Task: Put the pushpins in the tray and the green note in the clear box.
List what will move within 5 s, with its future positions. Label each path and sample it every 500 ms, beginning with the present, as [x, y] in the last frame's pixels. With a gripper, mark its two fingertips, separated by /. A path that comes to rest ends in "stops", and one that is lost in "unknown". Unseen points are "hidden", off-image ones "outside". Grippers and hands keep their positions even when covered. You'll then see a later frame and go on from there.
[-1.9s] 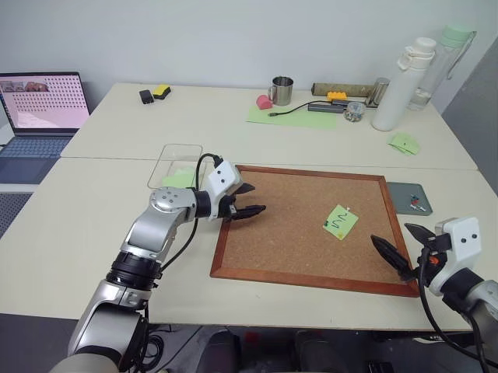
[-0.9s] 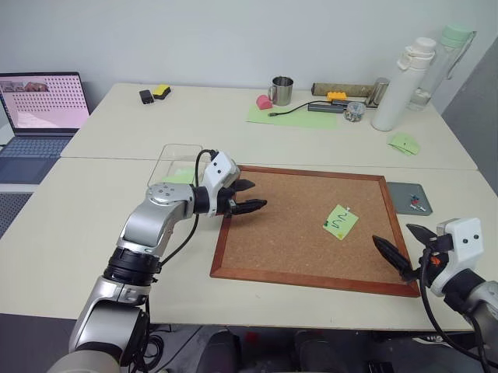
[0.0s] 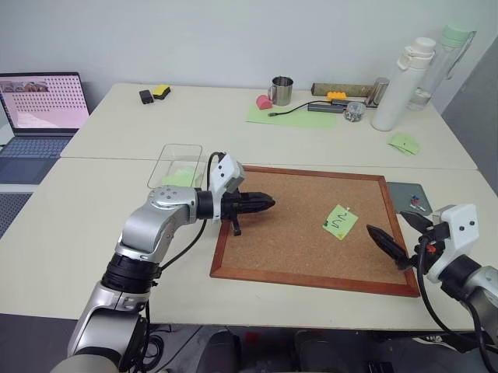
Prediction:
green note: [340, 222] [340, 222] [340, 222] [338, 221] [337, 221] [337, 220] [337, 219] [336, 218] [334, 218] stops
left gripper: [275, 203]/[273, 199] [286, 213]/[284, 211] [290, 228]/[289, 226] [289, 228]/[287, 226] [287, 228]/[286, 226] [287, 228]/[286, 226] [287, 228]/[286, 226] [286, 229]/[285, 227] [285, 230]/[284, 227] stops
right gripper: [366, 225]/[400, 211] [356, 227]/[387, 212] [342, 212]/[371, 201] [333, 210]/[360, 200] [336, 209]/[346, 204] [339, 204]/[343, 201] [340, 201]/[344, 199] [368, 196]/[372, 194] [404, 190]/[407, 188] [406, 187]/[413, 186] [391, 184]/[407, 183]

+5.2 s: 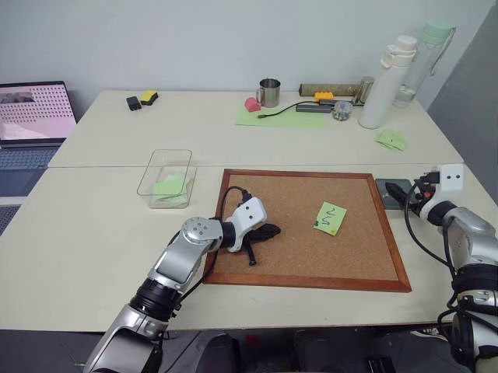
yellow pushpin: [333, 232] [334, 232] [334, 232] [334, 232] hidden hidden hidden hidden hidden [393, 190] [394, 191]
right gripper: [385, 183]/[405, 183] [386, 189]/[413, 184] [354, 209]/[378, 201] [321, 231]/[338, 220] [325, 223]/[333, 218] [338, 210]/[341, 208] [383, 187]/[386, 184] [389, 182]/[399, 180] [352, 195]/[371, 188] [308, 220]/[322, 210] [309, 219]/[318, 213]

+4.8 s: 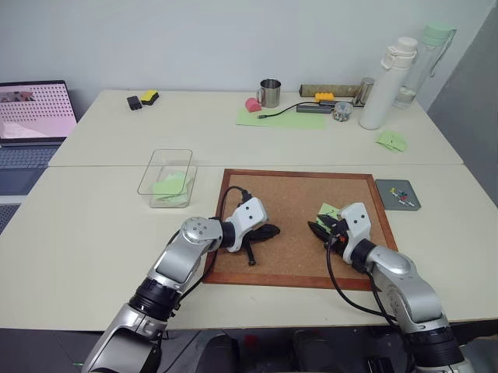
green note: [330, 220] [332, 208] [335, 195] [334, 185] [320, 186] [307, 186] [305, 190] [297, 195] [306, 197] [334, 203] [314, 194]
white pushpin: [395, 195] [399, 196] [402, 197] [405, 197] [405, 197] [405, 197] [405, 197] [406, 197] hidden hidden [408, 197]
yellow pushpin: [393, 190] [396, 191] [399, 191] [402, 192] [402, 192] [402, 192] [402, 192] [402, 192] hidden [402, 191] [405, 192]
green pushpin: [317, 223] [319, 215] [322, 207] [321, 201] [309, 204] [297, 207] [297, 207] [301, 206] hidden hidden hidden
left gripper: [281, 232]/[279, 229] [290, 216]/[288, 214] [299, 200]/[297, 198] [310, 187]/[308, 185] [314, 187]/[312, 185] [319, 187]/[317, 185] [314, 193]/[312, 191] [305, 197]/[303, 194] [315, 197]/[313, 195] [343, 203]/[340, 200] [321, 195]/[319, 192]
right gripper: [307, 221]/[317, 215] [311, 215]/[318, 209] [314, 208]/[319, 203] [314, 203]/[317, 199] [302, 206]/[305, 202] [291, 210]/[293, 205] [291, 211]/[293, 206] [297, 209]/[298, 204] [362, 173]/[365, 170] [401, 186]/[405, 183] [395, 186]/[402, 183]

